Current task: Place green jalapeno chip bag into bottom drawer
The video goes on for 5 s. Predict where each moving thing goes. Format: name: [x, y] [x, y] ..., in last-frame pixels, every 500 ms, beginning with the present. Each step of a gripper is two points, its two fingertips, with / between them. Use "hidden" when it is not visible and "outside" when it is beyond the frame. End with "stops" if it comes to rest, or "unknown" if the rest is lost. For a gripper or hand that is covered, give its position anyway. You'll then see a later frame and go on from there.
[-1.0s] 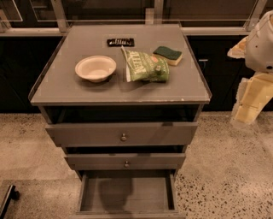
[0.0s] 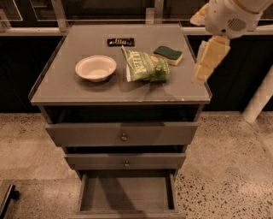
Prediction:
green jalapeno chip bag: [145, 66] [145, 66] [145, 66] [145, 65] [145, 68] [144, 72] [144, 72] [145, 72] [148, 73] [162, 111] [167, 124]
robot gripper: [197, 82]/[191, 21] [164, 71]/[160, 18] [141, 75]/[140, 30] [140, 91]/[140, 50] [138, 92]/[139, 58] [135, 88]/[137, 62] [135, 87]/[137, 63] [134, 85]/[137, 63] [134, 86]/[139, 64] [148, 122]/[154, 103] [153, 135]/[159, 116]

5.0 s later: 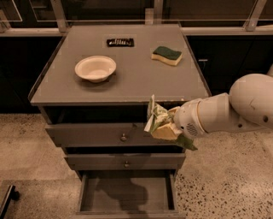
green jalapeno chip bag: [167, 124] [167, 149] [166, 176] [166, 180] [165, 184] [164, 186] [162, 189] [161, 191] stops
robot gripper: [153, 135]/[159, 116] [153, 155]/[160, 140] [154, 178]/[159, 167] [153, 181]/[159, 171] [153, 184]/[158, 175] [152, 185]/[157, 176] [151, 186]/[156, 177] [150, 186]/[155, 178] stops

